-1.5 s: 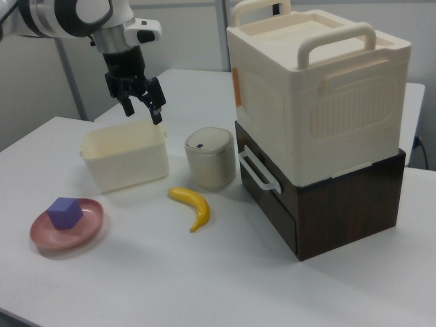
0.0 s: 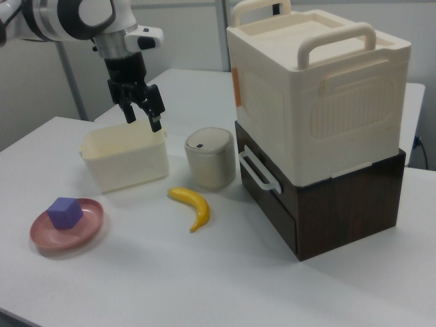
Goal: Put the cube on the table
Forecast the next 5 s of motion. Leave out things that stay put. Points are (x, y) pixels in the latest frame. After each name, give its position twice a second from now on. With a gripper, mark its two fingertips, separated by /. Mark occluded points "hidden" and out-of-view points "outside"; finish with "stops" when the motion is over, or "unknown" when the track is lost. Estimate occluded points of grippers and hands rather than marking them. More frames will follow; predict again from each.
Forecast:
black robot gripper: (131, 122)/(157, 130) (120, 132)/(146, 139) (88, 151)/(116, 154) (56, 176)/(86, 174) (41, 198)/(71, 194) (43, 202)/(72, 199) (45, 207)/(73, 204) (47, 206)/(74, 204) (50, 204)/(74, 202) (52, 202)/(75, 201) (57, 203)/(76, 206)

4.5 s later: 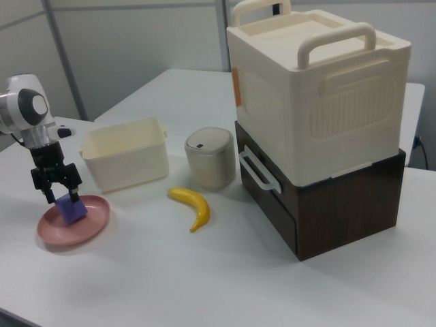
purple cube: (71, 208) (72, 210) (73, 211) (86, 208) (108, 202) (131, 198) (166, 212) (167, 212) stops
black robot gripper: (52, 202)/(75, 201) (58, 203)/(76, 207) (64, 205)/(78, 212) (79, 203)/(90, 212) (100, 198)/(110, 209) (121, 195)/(130, 205) (135, 196)/(146, 203) (135, 161)/(147, 170) (134, 126)/(149, 137) (134, 102)/(151, 114) (132, 107)/(154, 118)

